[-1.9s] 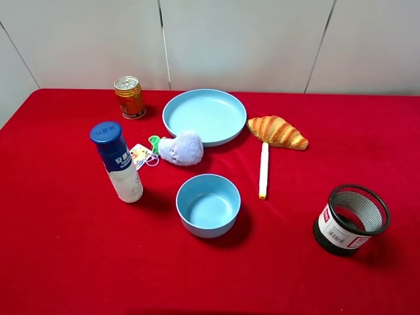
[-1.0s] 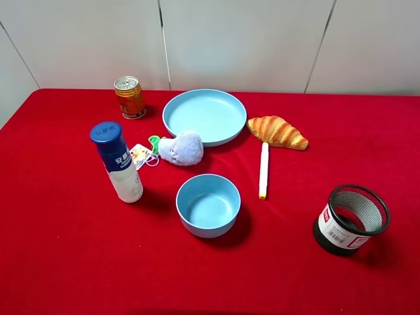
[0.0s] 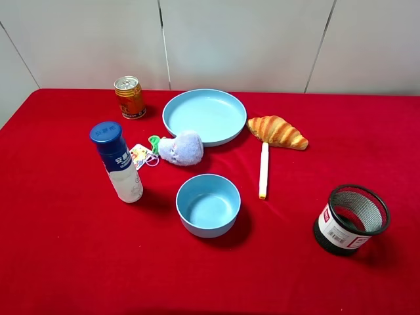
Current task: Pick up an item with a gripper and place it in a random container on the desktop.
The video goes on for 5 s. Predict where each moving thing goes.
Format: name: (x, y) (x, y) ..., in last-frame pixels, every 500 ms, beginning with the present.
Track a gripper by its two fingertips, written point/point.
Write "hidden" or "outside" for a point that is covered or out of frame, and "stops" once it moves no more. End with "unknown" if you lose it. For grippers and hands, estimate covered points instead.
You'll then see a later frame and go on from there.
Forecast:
blue and white yogurt bottle: (117, 162) (117, 162) (117, 162) (117, 162) (117, 162) (117, 162) (117, 162) (118, 162) (119, 162) (118, 154) (116, 144)
black robot gripper: outside outside outside (25, 129)/(83, 146) (60, 135)/(112, 157) (85, 140)/(132, 165) (93, 148)/(137, 172) (99, 156)/(133, 175) (106, 161)/(129, 171) (105, 153)/(129, 163) (102, 143)/(126, 153)

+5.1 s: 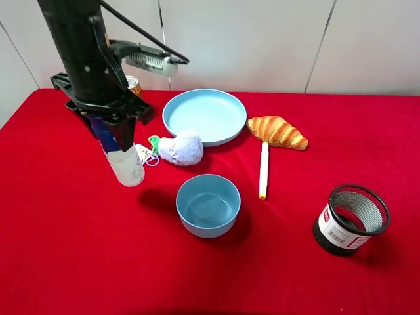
blue and white yogurt bottle: (115, 141) (133, 120) (154, 127) (169, 138) (180, 146) (192, 170) (203, 179) (207, 184) stops
black robot gripper: (100, 140)/(125, 150) (116, 121)/(142, 129) (138, 129)/(167, 137) (152, 140)/(180, 149) (163, 149)/(192, 159) (178, 172)/(204, 183) (188, 179)/(213, 191) (191, 185)/(216, 198) (191, 182)/(221, 201) (183, 169)/(234, 204) (188, 139)/(246, 172)

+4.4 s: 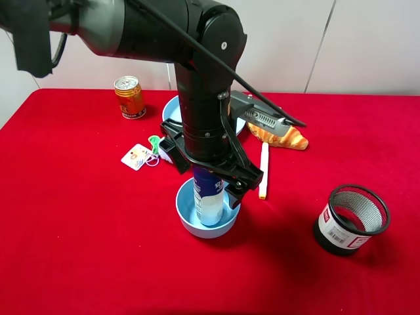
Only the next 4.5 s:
black robot gripper: (182, 173)/(232, 208) (187, 142)/(245, 176) (192, 112)/(257, 143) (169, 94)/(237, 128) (104, 98)/(164, 146) (39, 103)/(91, 163) outside outside outside outside

